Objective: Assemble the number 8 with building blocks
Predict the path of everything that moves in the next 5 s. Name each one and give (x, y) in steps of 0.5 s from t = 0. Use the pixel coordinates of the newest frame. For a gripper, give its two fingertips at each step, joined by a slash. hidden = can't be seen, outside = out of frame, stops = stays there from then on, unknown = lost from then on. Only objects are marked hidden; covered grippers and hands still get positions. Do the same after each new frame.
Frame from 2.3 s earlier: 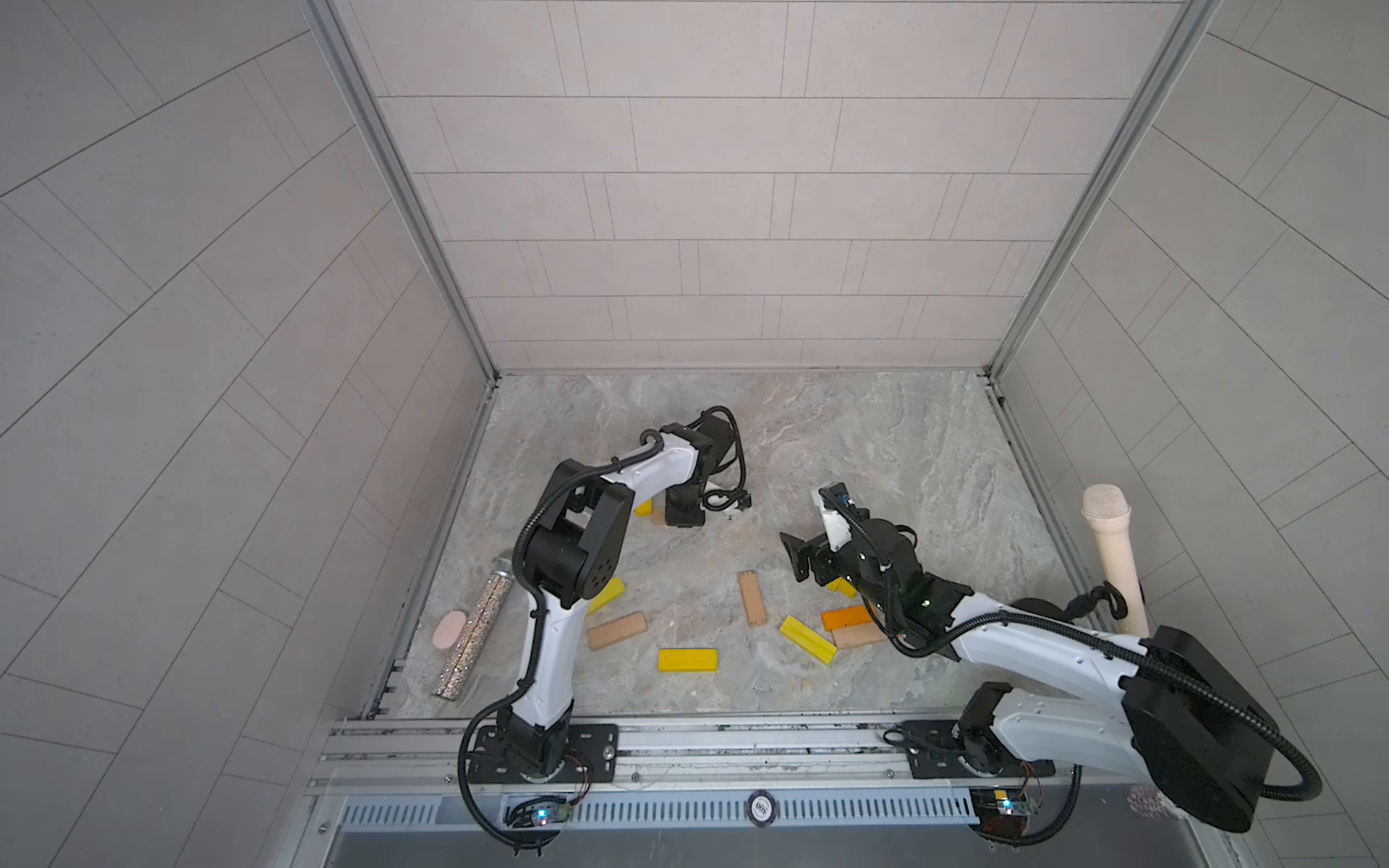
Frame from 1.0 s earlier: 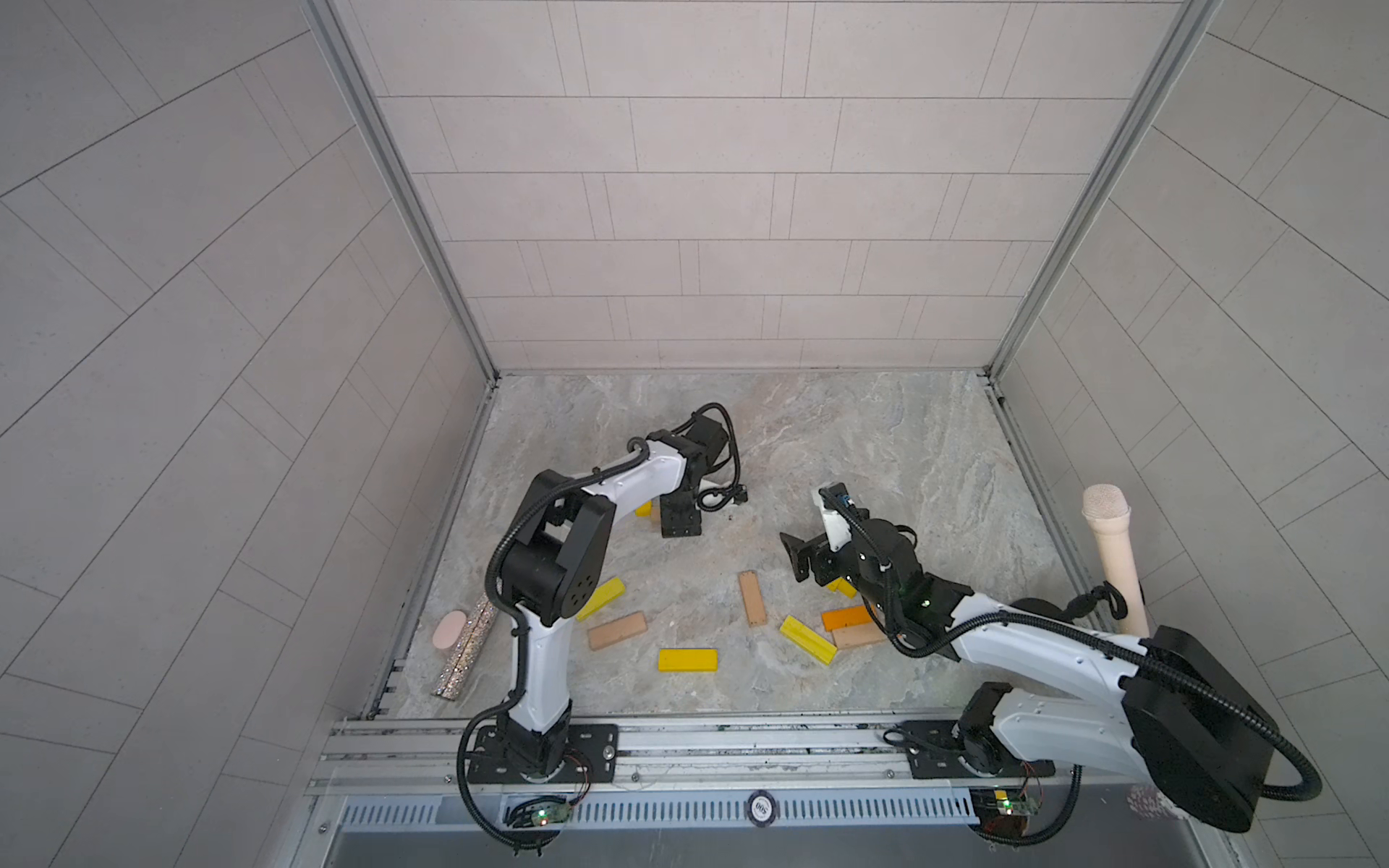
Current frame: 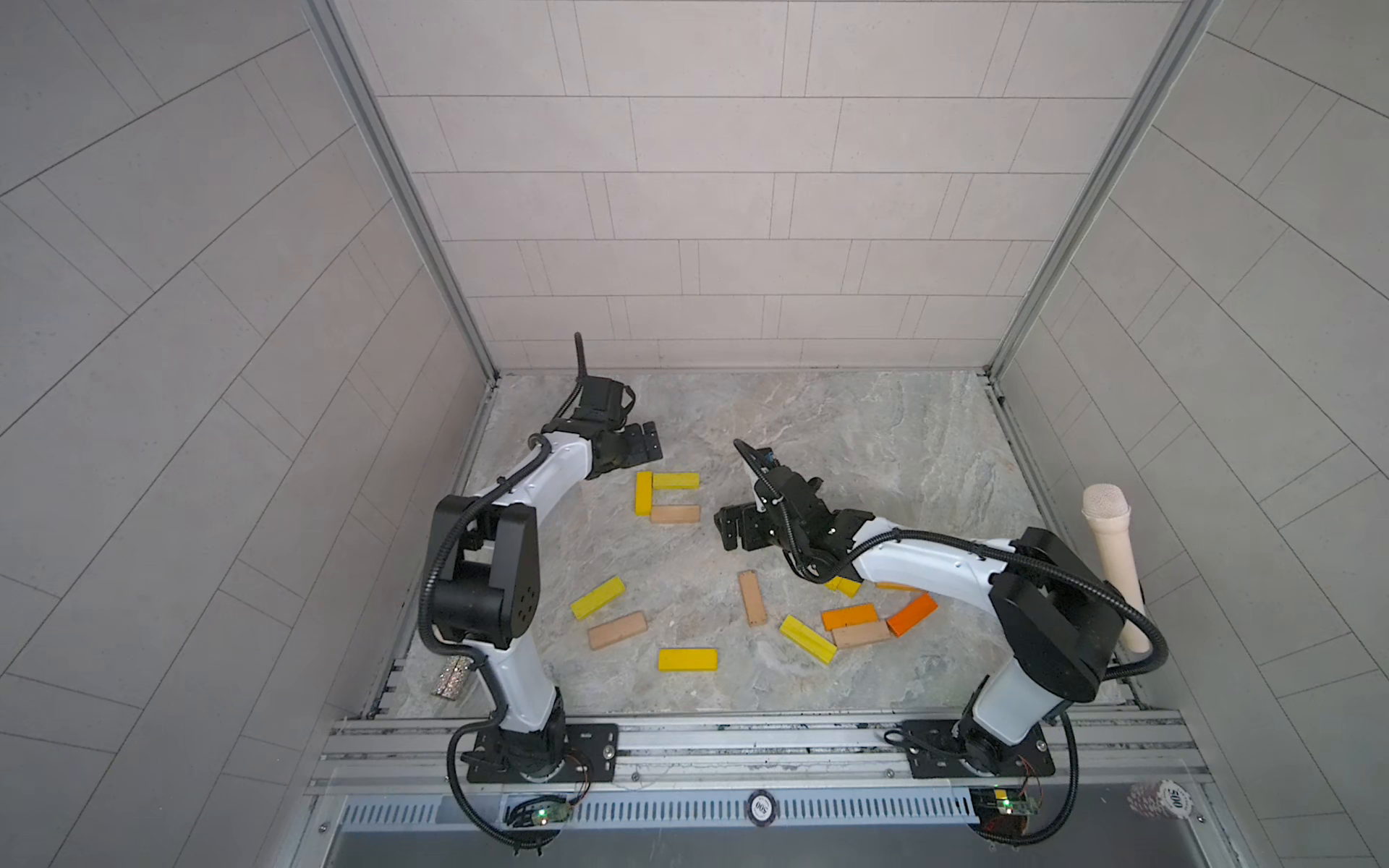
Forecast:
left gripper: (653, 423)/(662, 456) (662, 447)/(673, 475) (664, 445)/(675, 475) (666, 448)/(677, 477) (666, 451)/(675, 482) (666, 454)/(674, 487) (663, 465)/(670, 500) (652, 500)/(657, 536) (640, 535)/(645, 571) (636, 557)/(642, 594) (630, 589)/(600, 613)
right gripper: (716, 514)/(725, 549) (697, 510)/(701, 545) (694, 508)/(699, 542) (696, 511)/(704, 545) (703, 513)/(714, 547) (709, 515)/(724, 550) (719, 519)/(736, 554) (737, 528)/(754, 565) (754, 538)/(772, 576) (766, 546)/(783, 585) (770, 547)/(786, 587)

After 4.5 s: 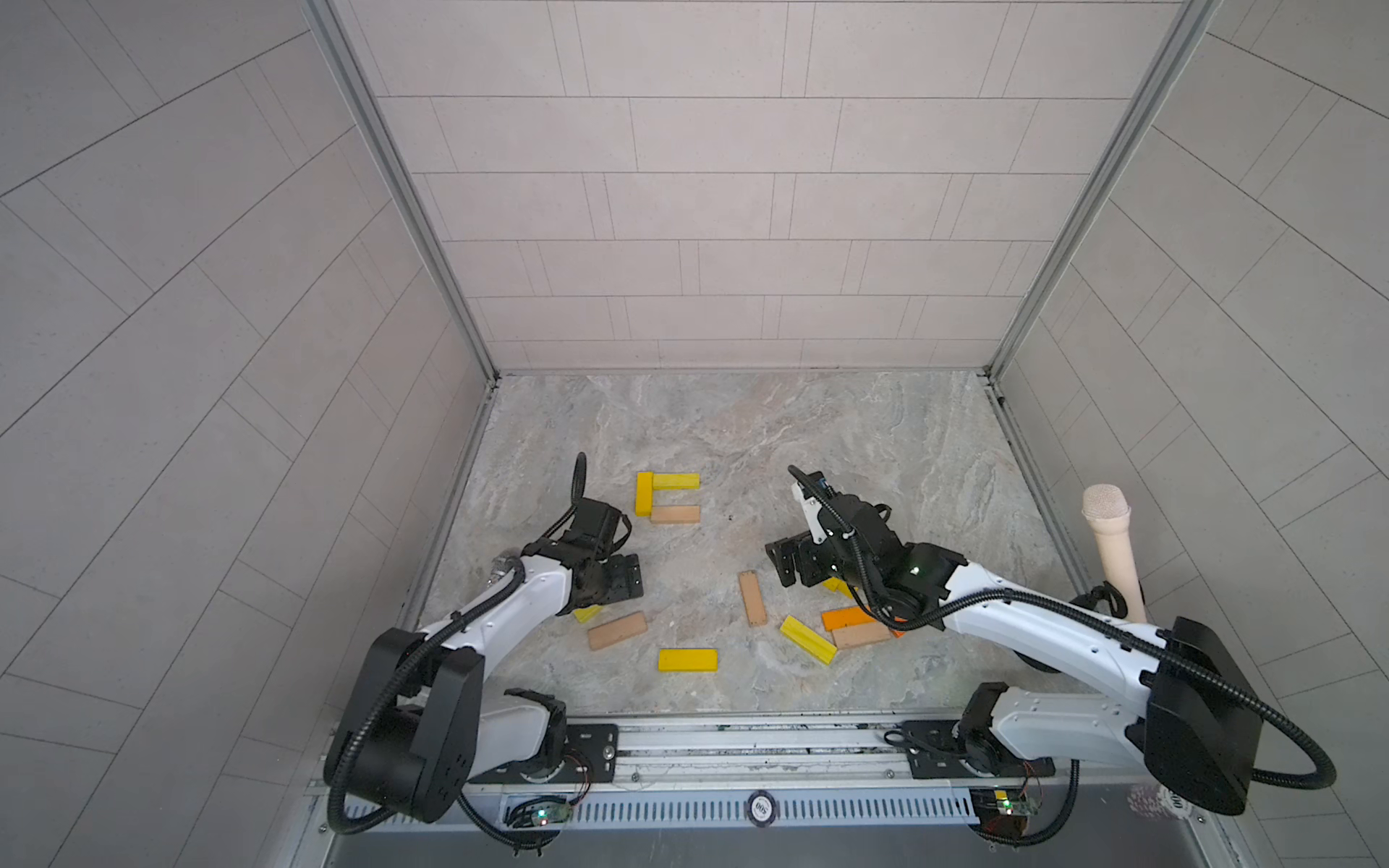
yellow block: (599, 599) (599, 603) (606, 595) (624, 570) (635, 555) (638, 551) (635, 551) (636, 547) stops
left gripper: (636, 558)/(642, 595) (630, 592)/(597, 614) (631, 597)/(583, 610) (643, 572)/(602, 581) (653, 561)/(615, 566) (655, 560)/(619, 564) (653, 559)/(616, 563) (652, 555)/(618, 559) stops

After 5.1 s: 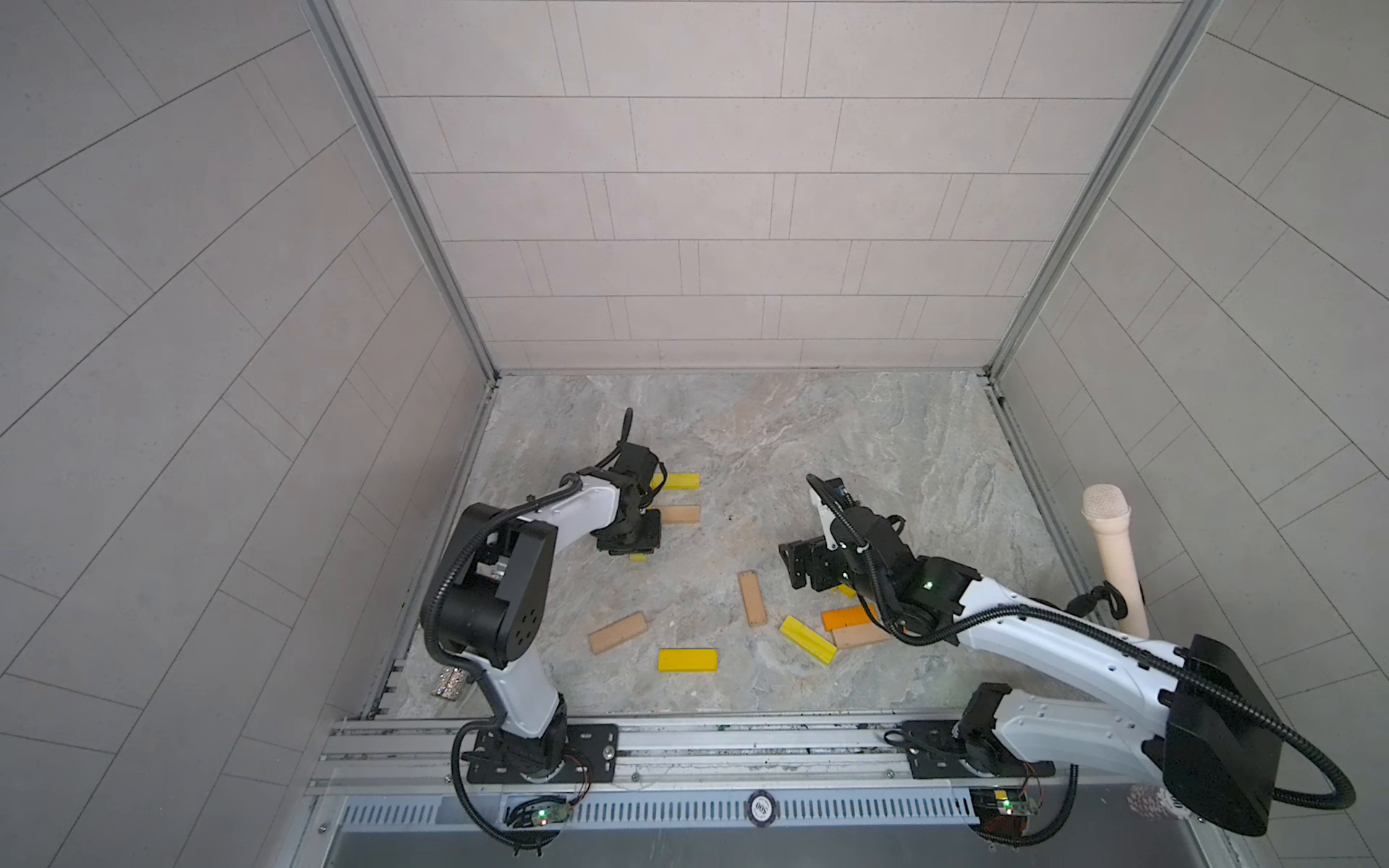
tan wooden block: (751, 597) (751, 597) (751, 597) (751, 597) (751, 597) (751, 597) (751, 597) (751, 597) (751, 597) (750, 583) (745, 554)
left gripper: (655, 549)/(623, 553) (657, 549)/(623, 552) (659, 532)/(635, 544) (661, 510)/(650, 534) (664, 488)/(665, 525) (648, 498)/(666, 532) (628, 515)/(663, 542) (608, 532)/(660, 553) stops
right gripper: (781, 549)/(794, 590) (781, 549)/(794, 590) (781, 549)/(794, 590) (780, 549)/(793, 590) (779, 549)/(792, 590) (775, 566)/(775, 598) (771, 588)/(754, 608) (766, 610)/(734, 618) (765, 611)/(736, 619) (763, 594)/(735, 599) (758, 562)/(730, 564)

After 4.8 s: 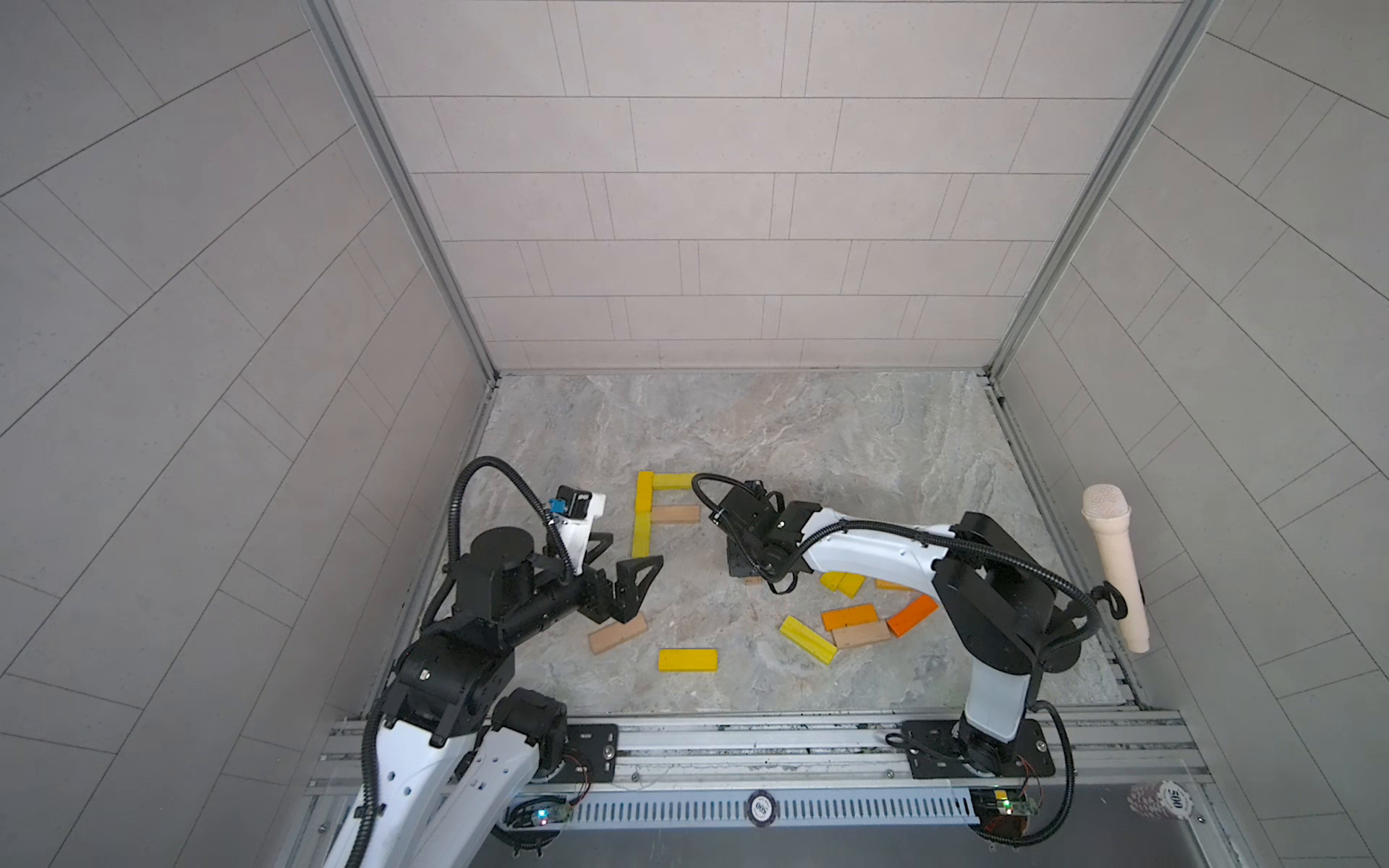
tan wooden block: (749, 562) (739, 542) (731, 523) (726, 511) (720, 504) (716, 499) stops
right gripper: (762, 571)/(734, 573) (752, 549)/(725, 550) (744, 529)/(717, 529) (739, 517)/(711, 517) (733, 511)/(707, 511) (729, 508)/(703, 505) stops

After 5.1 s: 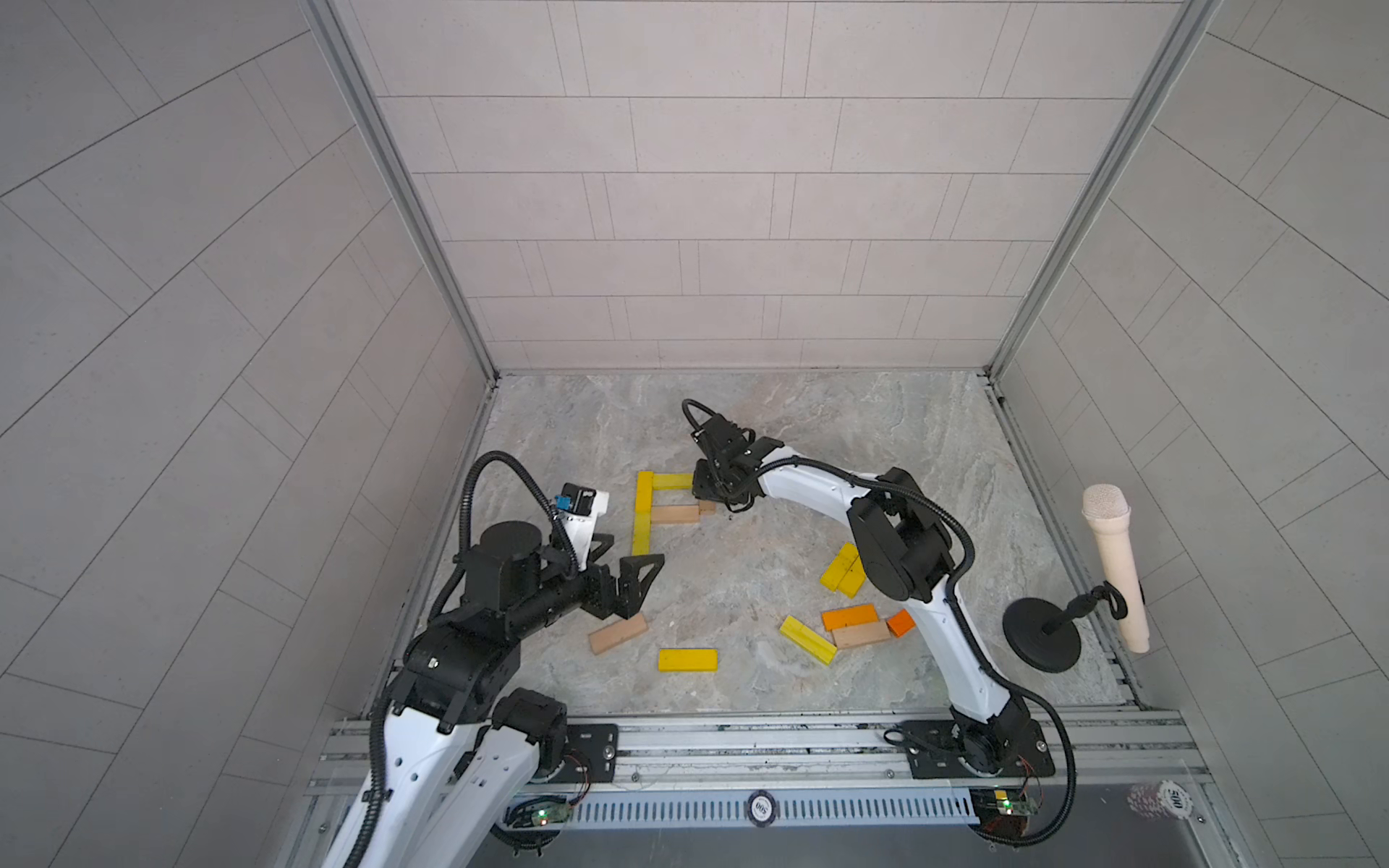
right gripper: (723, 499)/(697, 499) (723, 499)/(694, 497) (727, 506)/(697, 503) (740, 540)/(708, 538) (716, 609)/(701, 624) (694, 644)/(718, 677) (677, 662)/(703, 690) (677, 660)/(701, 688) (679, 662)/(703, 688) (717, 628)/(735, 654) (715, 589)/(738, 600)

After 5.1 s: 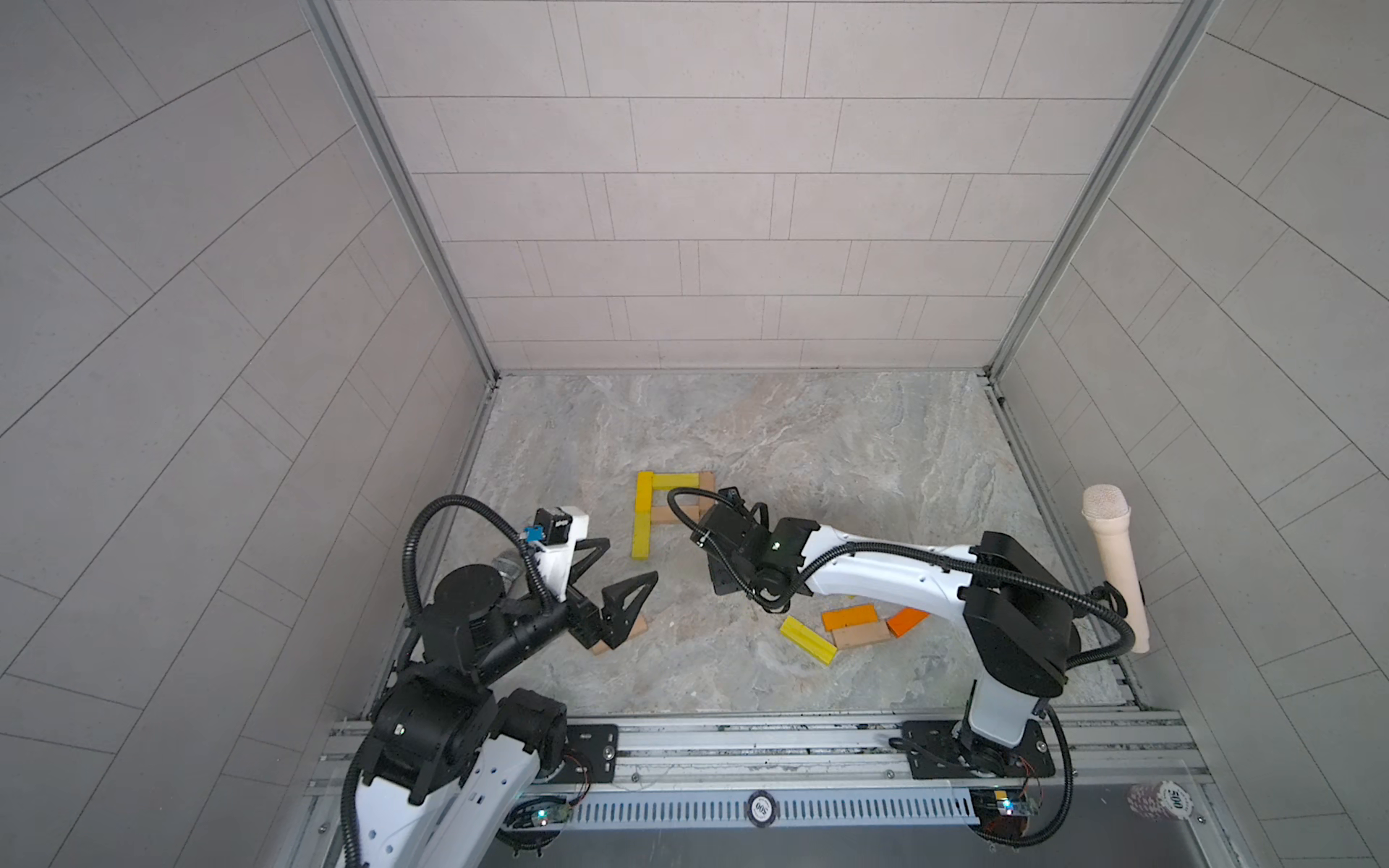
right gripper: (714, 584)/(738, 592) (707, 573)/(733, 579) (700, 562)/(728, 565) (697, 556)/(725, 559) stops

